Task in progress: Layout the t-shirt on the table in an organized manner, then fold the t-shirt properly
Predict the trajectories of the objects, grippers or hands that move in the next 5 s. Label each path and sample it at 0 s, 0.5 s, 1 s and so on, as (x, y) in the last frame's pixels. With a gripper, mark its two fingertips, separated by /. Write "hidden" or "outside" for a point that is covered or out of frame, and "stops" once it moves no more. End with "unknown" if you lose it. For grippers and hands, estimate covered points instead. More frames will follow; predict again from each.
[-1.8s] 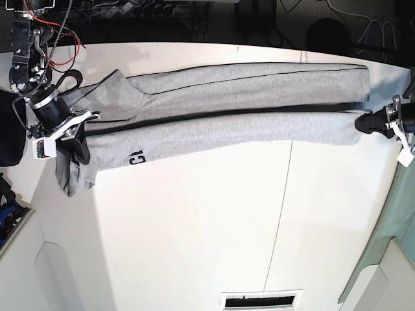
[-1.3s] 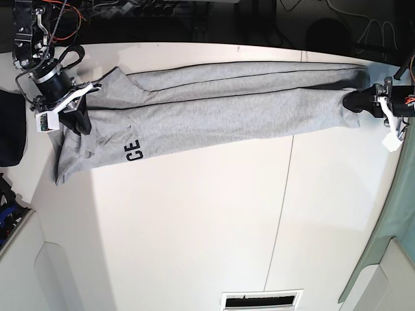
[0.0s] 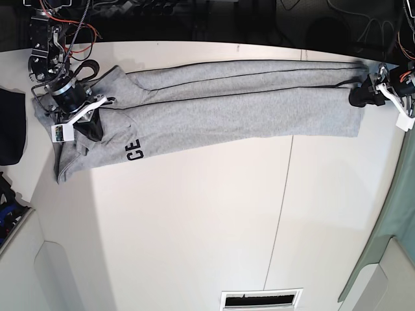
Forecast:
grey t-shirt: (195, 109) (195, 109) (195, 109) (195, 113) (191, 115) (172, 116) (152, 117) stops
robot's left gripper: (361, 104)/(349, 105) (371, 103)/(359, 105) (364, 102)/(352, 104) (347, 98)/(346, 98) (346, 131)/(345, 131) (244, 128)/(243, 127) (168, 132)/(167, 131) (143, 131)/(127, 120) (172, 151)/(155, 138) (213, 128)/(199, 119) (137, 110)/(124, 97)

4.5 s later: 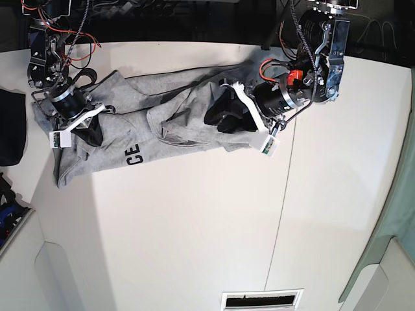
grey t-shirt: (149, 117) (149, 117) (149, 117) (149, 117) (149, 117) (151, 117) (153, 118) (156, 122) (167, 121) (186, 116) (193, 115)
robot's left gripper: (213, 128)/(199, 119) (137, 110)/(124, 97) (185, 133)/(171, 122) (215, 131)/(202, 120) (244, 148)/(230, 140) (247, 149)/(233, 141) (255, 154)/(241, 147) (285, 139)/(272, 136) (256, 109)/(243, 106) (224, 102)/(211, 97) (224, 102)/(210, 97)
robot's right gripper: (99, 146)/(99, 146) (99, 146)/(99, 146) (100, 156)/(88, 155) (68, 183)/(48, 180) (48, 170)/(32, 163) (72, 161)/(58, 154) (76, 157)/(72, 155) (67, 165)/(65, 164) (102, 187)/(100, 187) (172, 151)/(169, 151) (254, 115)/(235, 128)

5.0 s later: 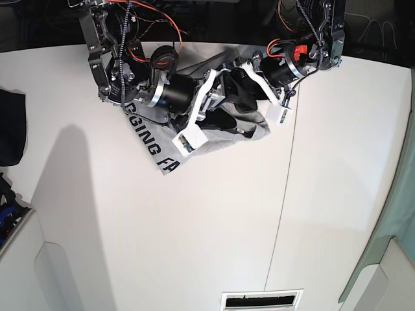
grey t-shirt: (193, 115) (195, 115) (193, 108) (195, 113) (196, 118) (204, 146) (213, 146) (213, 146) (212, 146) (210, 143) (209, 142)
robot's left gripper: (224, 102)/(210, 97) (259, 111)/(246, 108) (285, 120)/(274, 119) (210, 93)/(209, 92) (210, 94)/(209, 93) (235, 169)/(234, 168) (239, 196)/(237, 196) (229, 143)/(228, 142) (221, 121)/(220, 121) (211, 144)/(210, 143) (213, 128)/(212, 127)
robot's right gripper: (254, 115)/(235, 128) (268, 121)/(248, 139) (181, 191)/(176, 193) (182, 206)/(182, 206) (198, 181)/(198, 181) (184, 174)/(184, 174) (181, 171)/(181, 171) (210, 180)/(210, 180) (200, 159)/(200, 159) (196, 208)/(196, 208) (187, 190)/(187, 190)

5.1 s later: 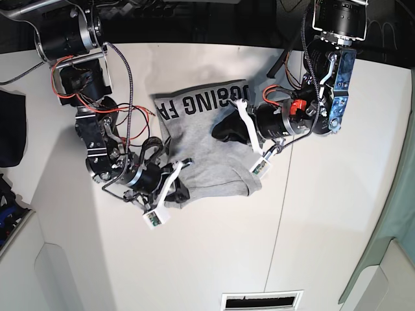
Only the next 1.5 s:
robot's left gripper: (210, 133)/(209, 132) (255, 101)/(254, 100) (305, 9)/(304, 8) outside
robot's right gripper: (186, 201)/(186, 201) (136, 180)/(136, 180) (135, 57)/(135, 57) outside

